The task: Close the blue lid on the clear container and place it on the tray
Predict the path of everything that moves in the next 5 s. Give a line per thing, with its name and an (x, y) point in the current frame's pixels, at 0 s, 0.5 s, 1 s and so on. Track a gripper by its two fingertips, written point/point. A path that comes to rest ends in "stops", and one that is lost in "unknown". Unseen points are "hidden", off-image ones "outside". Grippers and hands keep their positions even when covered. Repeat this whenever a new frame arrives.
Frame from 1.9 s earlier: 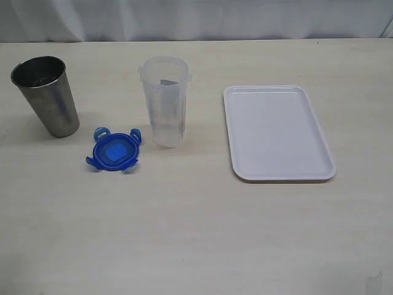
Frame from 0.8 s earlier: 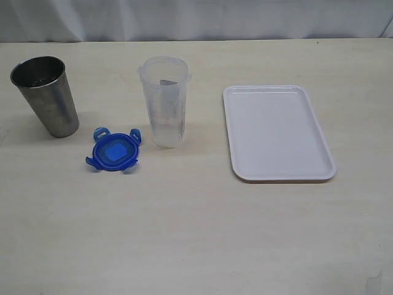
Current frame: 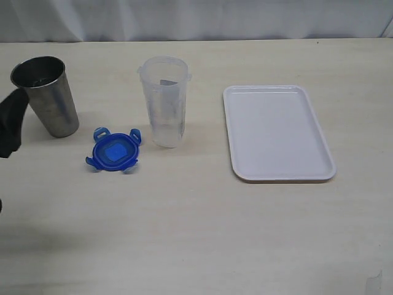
steel cup: (47, 96) (47, 96) (47, 96) (47, 96) (47, 96) (49, 96) (61, 86) (79, 40) (114, 36) (120, 35) (122, 34)
robot's left gripper: outside/(23, 91) (13, 99)/(65, 105) (19, 87)/(68, 91) (26, 89)/(74, 93) (35, 82)/(81, 87) (41, 82)/(76, 86) (54, 80)/(87, 88) (84, 17)/(113, 33) (116, 19)/(145, 40) (125, 18)/(150, 48) (127, 16)/(150, 51)

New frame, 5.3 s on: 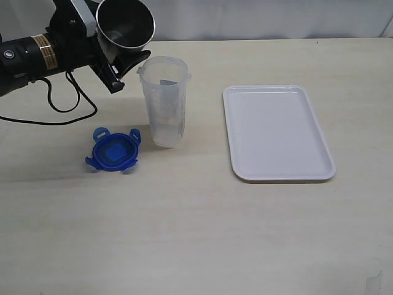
steel cup: (123, 33) (124, 31) (124, 29) (124, 29) (126, 27) stops
robot's left gripper: (127, 15)/(149, 52) (128, 13)/(148, 54) (127, 7)/(146, 50) (128, 6)/(146, 51) (127, 4)/(145, 49) (131, 2)/(150, 46) (129, 0)/(148, 45) outside/(147, 44) stops

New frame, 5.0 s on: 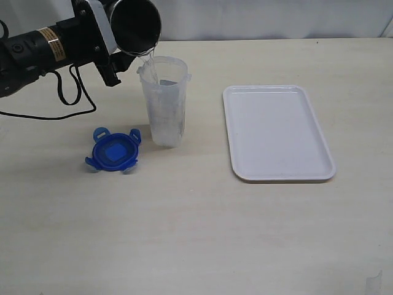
steel cup: (127, 24) (125, 22) (108, 16) (91, 39) (94, 54) stops
robot's left gripper: outside/(145, 44) outside/(147, 43) outside/(133, 18) (79, 31)/(110, 34) (90, 42)/(119, 47) (91, 42)/(120, 47) (88, 37)/(123, 43) (92, 45)/(126, 53) (89, 51)/(124, 58) (82, 60)/(118, 66) (64, 71)/(91, 74)

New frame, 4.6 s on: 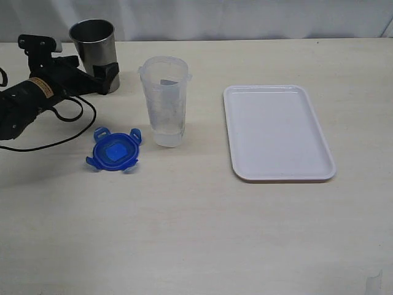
robot's left gripper: (80, 60)/(117, 67) (67, 75)/(85, 78) (92, 111)/(102, 114) (104, 121)/(112, 128) (100, 123)/(109, 129) (104, 126)/(112, 132) (88, 117)/(107, 126) (97, 128)/(114, 136) (103, 133)/(116, 139) stops

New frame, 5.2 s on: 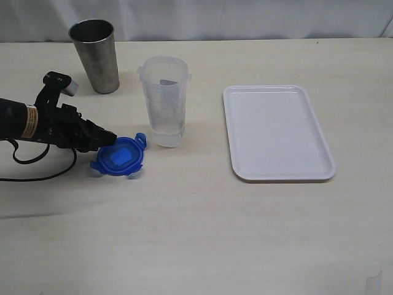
blue lid: (120, 155) (120, 155) (122, 157) (125, 157) (123, 149) (115, 128) (125, 89) (141, 46) (154, 22) (161, 22) (160, 22)
robot's left gripper: (104, 134)/(116, 141) (104, 137)/(116, 144) (106, 139)/(113, 142) (109, 140)/(111, 141) (108, 129)/(109, 129) (103, 106)/(104, 107) (104, 78)/(105, 79) (121, 6)/(122, 7) outside/(162, 0) outside (172, 4)/(172, 6)

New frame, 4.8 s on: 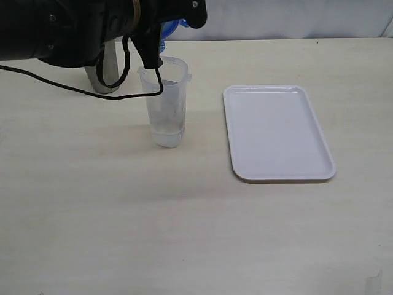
robot's left gripper: outside (170, 8)/(170, 10) (172, 14)/(173, 16) (170, 32)/(170, 34) (173, 33)/(173, 35) (172, 19)/(172, 21) (160, 10)/(160, 12) (168, 11)/(168, 13) (180, 17)/(181, 19) (180, 48)/(180, 50) (181, 63)/(181, 65)

